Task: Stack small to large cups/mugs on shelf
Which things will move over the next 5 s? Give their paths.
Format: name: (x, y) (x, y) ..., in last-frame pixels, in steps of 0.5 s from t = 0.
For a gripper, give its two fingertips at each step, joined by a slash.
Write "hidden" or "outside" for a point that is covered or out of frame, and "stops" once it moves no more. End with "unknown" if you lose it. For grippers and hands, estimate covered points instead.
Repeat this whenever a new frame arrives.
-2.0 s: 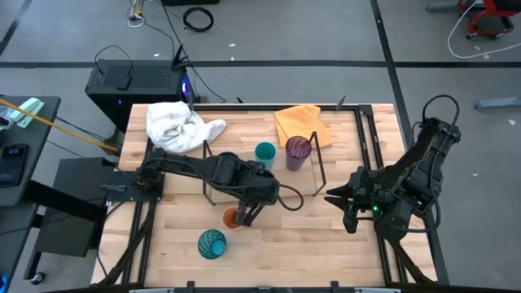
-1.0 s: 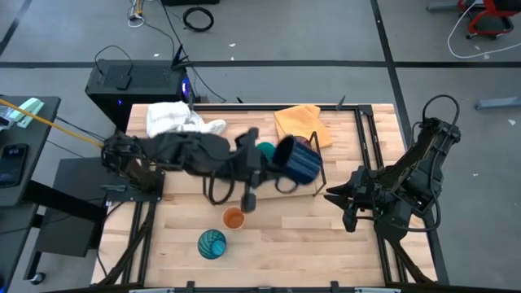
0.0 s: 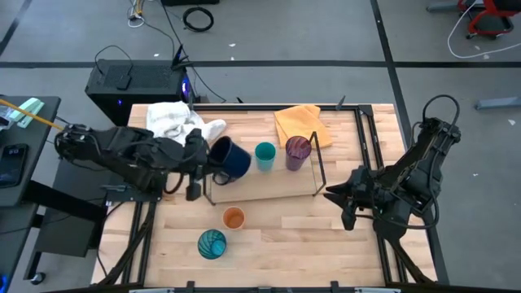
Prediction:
large navy blue mug: (230, 160) (224, 173) (226, 181) (230, 181) (235, 182) (240, 182) (245, 182) (241, 184) hidden hidden hidden
robot's left gripper: (224, 168)/(224, 170) (219, 187)/(219, 189) (223, 191)/(222, 193) (227, 196)/(227, 197) (230, 196)/(229, 197) (237, 195)/(236, 197) (243, 196)/(242, 197) (241, 193)/(241, 194) (237, 196)/(237, 198) (241, 192)/(240, 194) (240, 192)/(240, 194)

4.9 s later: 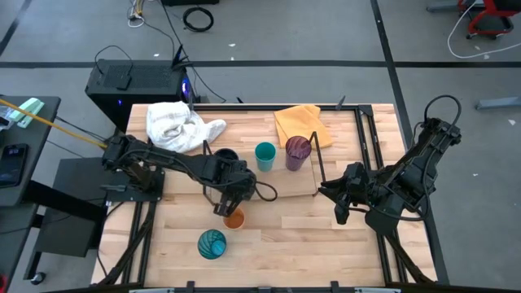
robot's left gripper: (240, 192)/(240, 194) (241, 192)/(241, 194) (242, 192)/(242, 194) (238, 195)/(238, 197) (237, 195)/(235, 201) (234, 194)/(233, 201) (231, 193)/(229, 200) (230, 190)/(229, 199) (231, 188)/(229, 200) (236, 184)/(234, 197) (237, 163)/(235, 174)

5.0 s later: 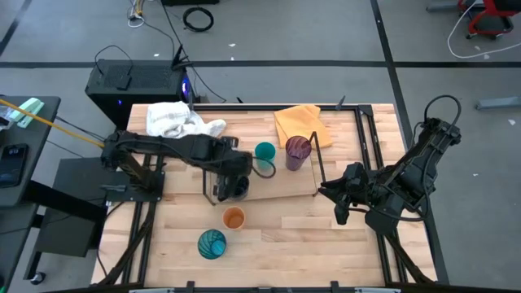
robot's left gripper: (237, 163)/(235, 174) (233, 139)/(233, 149) (224, 149)/(224, 157) (229, 147)/(230, 154) (231, 147)/(231, 154) (235, 146)/(236, 153) (235, 147)/(236, 153) (228, 136)/(229, 143) (256, 179)/(254, 189) (248, 217)/(247, 225) (243, 216)/(243, 226)

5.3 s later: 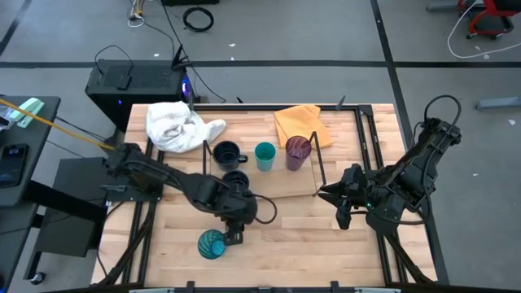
robot's left gripper: (243, 216)/(243, 229) (239, 218)/(240, 229) (242, 218)/(242, 229) (240, 222)/(240, 231) (240, 227)/(240, 228) (257, 213)/(257, 214) (268, 190)/(268, 191) (255, 186)/(255, 187) (258, 187)/(258, 187) stops

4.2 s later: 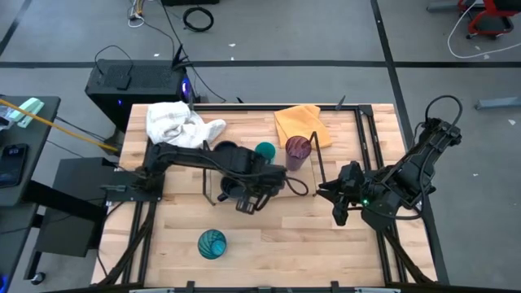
robot's left gripper: (259, 190)/(259, 190) (259, 188)/(259, 189) (260, 188)/(260, 188) (259, 188)/(258, 188) (259, 190)/(258, 191) (259, 191)/(259, 191) (260, 190)/(259, 190) (260, 190)/(259, 190) (260, 189)/(259, 192) (261, 186)/(258, 194) (260, 178)/(257, 188)

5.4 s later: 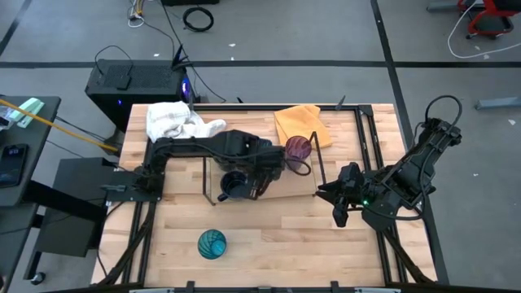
robot's left gripper: (265, 170)/(263, 180) (282, 199)/(277, 211) (279, 193)/(275, 211) (284, 227)/(278, 245) (255, 201)/(252, 216) (231, 199)/(228, 211) (198, 208)/(196, 216) (197, 237)/(195, 244) (206, 241)/(206, 242) (203, 238)/(205, 243) (200, 234)/(207, 244)
robot's right gripper: (316, 193)/(318, 188) (316, 193)/(318, 188) (317, 195)/(320, 190) (317, 194)/(319, 188) (330, 187)/(332, 182) (334, 192)/(335, 186) (332, 187)/(333, 181) (331, 184)/(332, 179) (331, 186)/(332, 180) stops

